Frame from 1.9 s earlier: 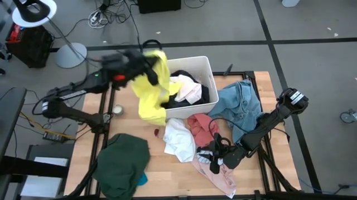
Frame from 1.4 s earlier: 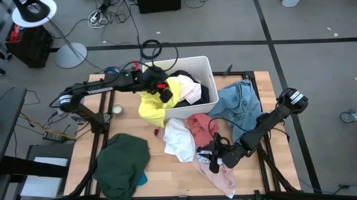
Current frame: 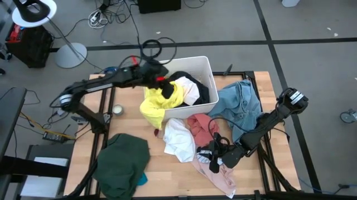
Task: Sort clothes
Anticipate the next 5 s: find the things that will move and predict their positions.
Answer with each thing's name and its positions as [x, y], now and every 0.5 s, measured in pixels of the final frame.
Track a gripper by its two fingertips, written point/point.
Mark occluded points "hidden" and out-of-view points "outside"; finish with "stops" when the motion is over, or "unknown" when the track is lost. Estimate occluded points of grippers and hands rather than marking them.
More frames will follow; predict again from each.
yellow shirt: [160, 101] [162, 97] [162, 98] [164, 97] [165, 96] [165, 95] stops
robot's left gripper: [169, 82]/[173, 87] [149, 97]/[153, 103] [145, 106]/[148, 109] [154, 94]/[154, 94] [168, 69]/[168, 69] [180, 90]/[181, 92] [180, 95]/[183, 98] [180, 94]/[183, 98] [179, 97]/[181, 101] [172, 102]/[174, 107] [165, 116]/[166, 122]

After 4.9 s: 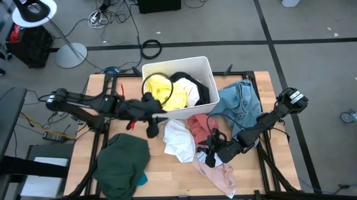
dark green sweater: [122, 164] [122, 164] [122, 164] [122, 164] [122, 164] [122, 164] [122, 165] [123, 162] [135, 139] [159, 88] [166, 84]
teal sock: [139, 173] [139, 173] [139, 173] [139, 173] [139, 173] [139, 173] [139, 174] [140, 176] [142, 170] [147, 158] [148, 156]
robot's left gripper: [166, 112]/[168, 118] [156, 129]/[157, 135] [149, 136]/[150, 141] [147, 138]/[148, 143] [143, 143]/[144, 147] [126, 151]/[128, 155] [125, 157]/[125, 158] [125, 146]/[125, 146] [138, 108]/[138, 108] [145, 36]/[145, 36] [176, 59]/[176, 59]
robot's right gripper: [197, 148]/[198, 144] [197, 148]/[198, 144] [196, 146]/[197, 142] [196, 146]/[197, 142] [196, 146]/[197, 142] [196, 147]/[198, 143] [197, 149]/[198, 145] [203, 150]/[204, 146] stops

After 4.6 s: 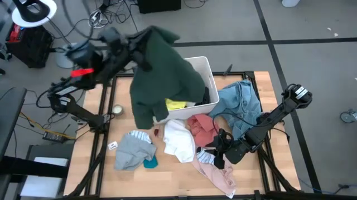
dark green sweater: [164, 78] [167, 86] [170, 94] [173, 102] [173, 100] [173, 100] [174, 100] [175, 99] [178, 96] [183, 92] [187, 89]
robot's left gripper: [150, 30]/[150, 30] [178, 67]/[178, 67] [187, 89]/[189, 90] [190, 88]/[193, 91] [186, 97]/[188, 103] [165, 106]/[167, 112] [152, 113]/[155, 118] [156, 111]/[159, 115] [163, 94]/[163, 94] [172, 72]/[172, 72] [183, 87]/[185, 89]

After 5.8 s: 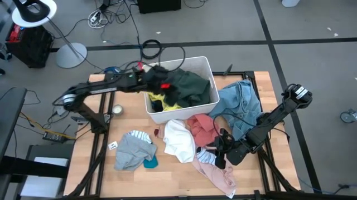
grey garment: [133, 152] [133, 152] [133, 152] [134, 152] [135, 153] [136, 144] [140, 126] [152, 111] [164, 95] [166, 93] [166, 93]
robot's left gripper: [177, 89]/[180, 93] [155, 109]/[158, 115] [137, 137]/[141, 142] [130, 151]/[134, 155] [129, 155]/[129, 156] [126, 147]/[126, 147] [139, 110]/[139, 110] [154, 73]/[154, 73] [167, 84]/[168, 86] [167, 94]/[172, 98] [156, 92]/[160, 98]

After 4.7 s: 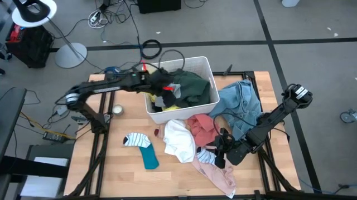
striped sock: [137, 140] [137, 140] [137, 140] [137, 140] [134, 136] [129, 118] [141, 89] [159, 91] [176, 93] stops
robot's left gripper: [168, 90]/[172, 95] [149, 102]/[152, 108] [135, 127]/[138, 130] [130, 135]/[134, 137] [130, 137]/[130, 137] [127, 120]/[127, 120] [140, 88]/[140, 88] [173, 87]/[174, 88] [179, 90]/[181, 93] [164, 96]/[166, 101] [155, 135]/[156, 141]
robot's right gripper: [206, 150]/[207, 145] [206, 150]/[207, 145] [206, 150]/[207, 145] [206, 150]/[207, 145] [206, 150]/[207, 145] [206, 150]/[207, 145] [206, 149]/[207, 144] [206, 149]/[207, 145] [208, 148]/[209, 144] [211, 146]/[212, 142] [232, 115]/[234, 113]

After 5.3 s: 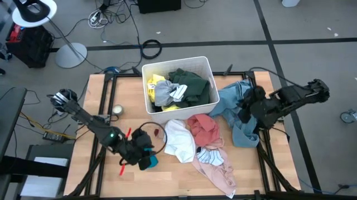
blue denim garment: [239, 110] [239, 110] [239, 110] [239, 110] [239, 110] [239, 110] [239, 109] [240, 100] [218, 71] [208, 81] [201, 89]
robot's left gripper: [154, 147]/[155, 152] [152, 136]/[153, 141] [154, 136]/[156, 141] [158, 136]/[159, 141] [157, 138]/[158, 143] stops
robot's right gripper: [236, 104]/[238, 101] [240, 96]/[246, 90] [236, 98]/[244, 91] [232, 99]/[240, 93] [234, 105]/[244, 102] [231, 109]/[238, 108] [239, 101]/[241, 101] [247, 74]/[249, 73] [210, 44]/[211, 43] [173, 70]/[174, 69] [174, 96]/[176, 95]

